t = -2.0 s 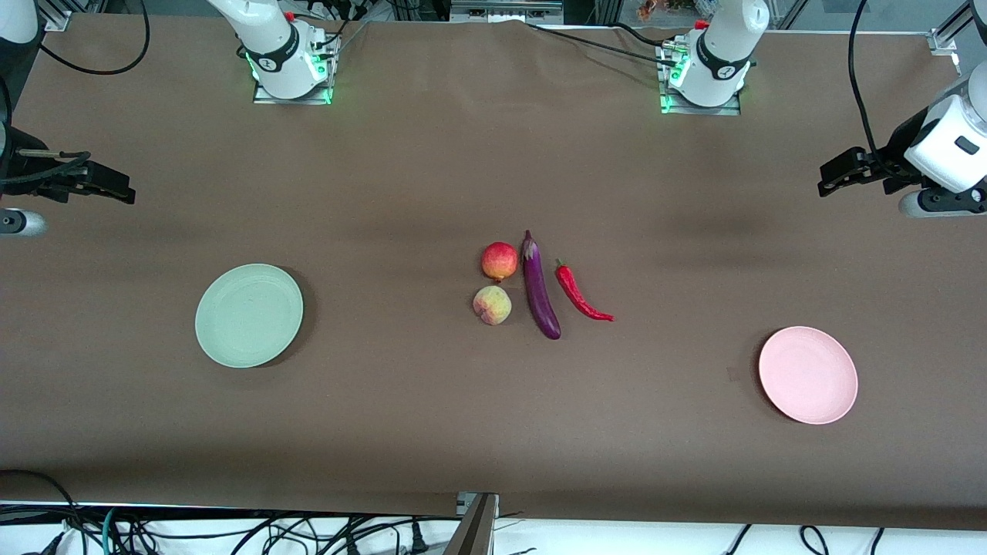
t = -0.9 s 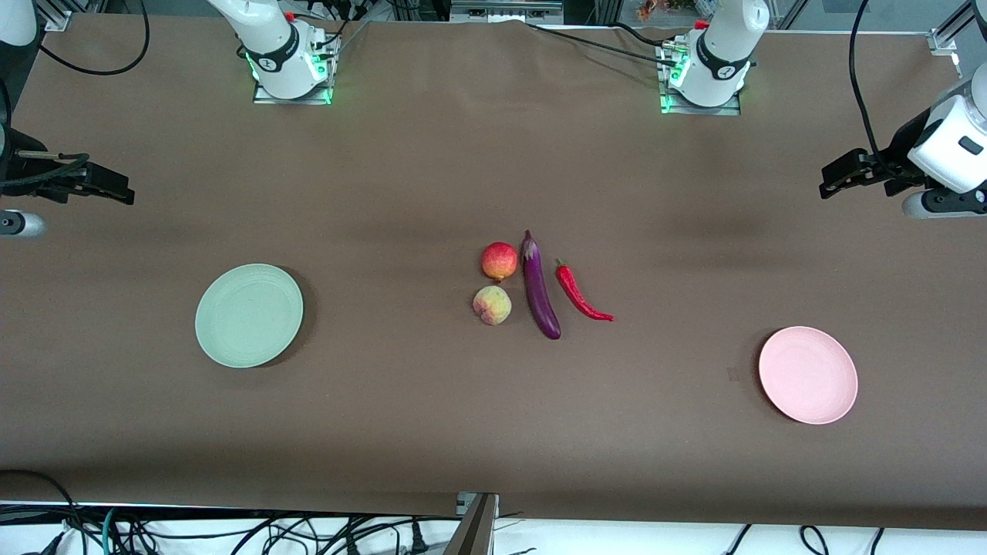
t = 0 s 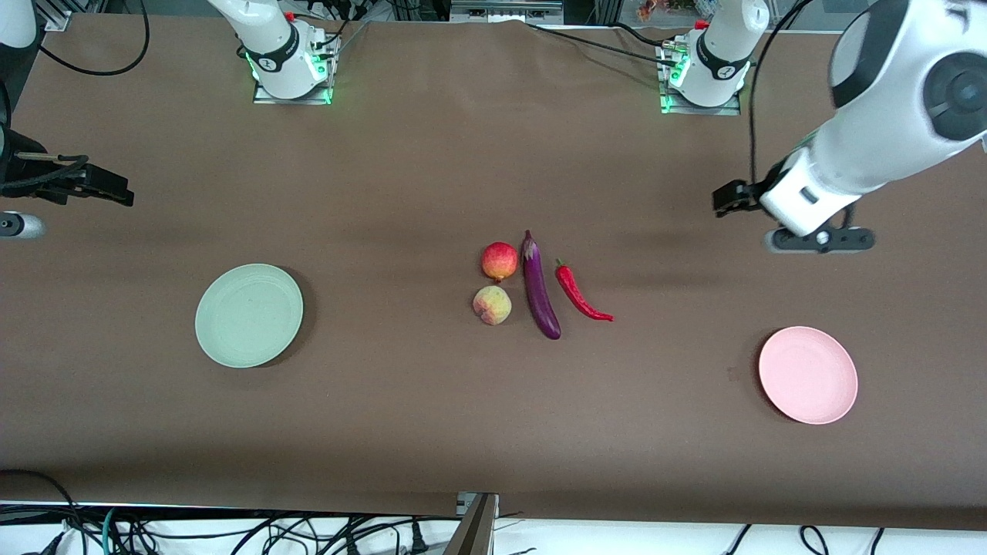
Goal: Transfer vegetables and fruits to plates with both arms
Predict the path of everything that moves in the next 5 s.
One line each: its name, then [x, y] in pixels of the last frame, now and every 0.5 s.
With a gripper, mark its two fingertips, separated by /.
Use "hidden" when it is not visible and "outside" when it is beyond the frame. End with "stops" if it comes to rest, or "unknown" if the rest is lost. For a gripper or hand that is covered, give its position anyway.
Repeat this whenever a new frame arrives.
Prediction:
red chili pepper: [580, 296] [580, 296] [580, 296] [580, 297] [580, 299] [621, 302] [765, 312] [802, 358] [802, 377] stops
robot's left gripper: [717, 212]/[772, 212] [612, 267]/[658, 260] [572, 294]/[612, 283] [555, 298]/[589, 283] [565, 291]/[574, 287] [602, 292]/[610, 288] [749, 300]/[758, 297] [794, 348]/[803, 347] [787, 363]/[800, 362] [796, 370]/[838, 369] [751, 325]/[797, 323]
robot's right gripper: [68, 199]/[129, 201] [69, 201]/[130, 203] [96, 229]/[152, 230] [130, 245]/[182, 244] [172, 270]/[224, 266] [269, 289]/[318, 293] [379, 282]/[423, 291] [451, 269]/[492, 278] [472, 265]/[511, 273] [477, 261]/[515, 268] [482, 265]/[513, 270]

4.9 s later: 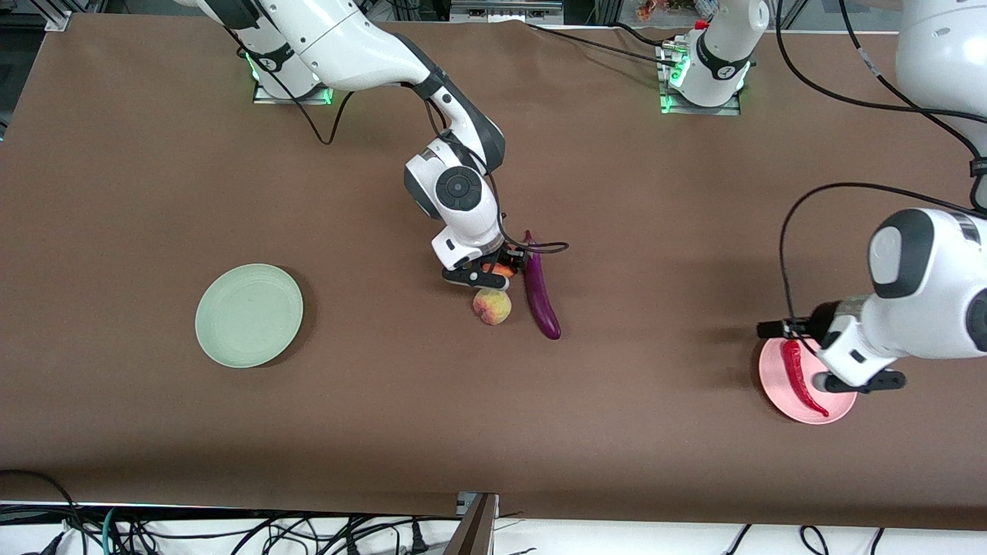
purple eggplant: [540, 288] [540, 288] [540, 288] [540, 288] [540, 288] [539, 288] [581, 286] [709, 298] [811, 326] [835, 365] [817, 360]
red pomegranate: [500, 261] [494, 268] [409, 289] [274, 309] [232, 314] [236, 321] stops
yellow-pink peach: [492, 305] [489, 313] [496, 285] stops
robot's left gripper: [760, 331]/[806, 328] [681, 297]/[727, 294] [611, 297]/[653, 290] [540, 303]/[573, 296] [532, 313]/[558, 303] [532, 307]/[547, 300] [573, 307]/[589, 299] [689, 315]/[706, 310] [810, 342]/[827, 340] [824, 376]/[841, 375] [819, 379]/[855, 378]
robot's right gripper: [482, 265]/[513, 270] [475, 273]/[507, 278] [386, 292]/[423, 294] [255, 318]/[291, 314] [215, 324]/[248, 316] [219, 329]/[251, 322] [218, 340]/[259, 330] [371, 301]/[416, 302] [446, 287]/[487, 291] [471, 280]/[511, 284] [470, 284]/[510, 287]

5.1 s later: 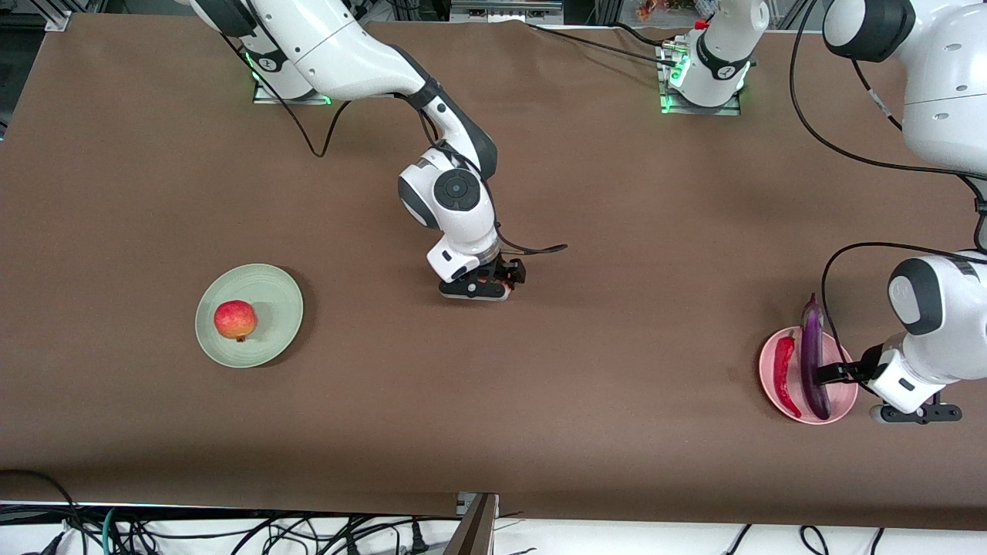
yellow-pink peach: [493, 281] [488, 283] [439, 297] [345, 313] [269, 314] [276, 310] [267, 311] stops
robot's left gripper: [820, 380]/[861, 379] [833, 362]/[884, 363] [850, 276]/[912, 276] [840, 207]/[900, 206] stops
robot's right gripper: [471, 284]/[510, 287] [474, 287]/[508, 289] [418, 311]/[456, 311] [311, 325]/[350, 315] [245, 328]/[282, 313] [253, 322]/[287, 309] [237, 332]/[278, 317] [189, 315]/[238, 298] [146, 258]/[204, 248] [115, 202]/[179, 192] [109, 181]/[172, 173]

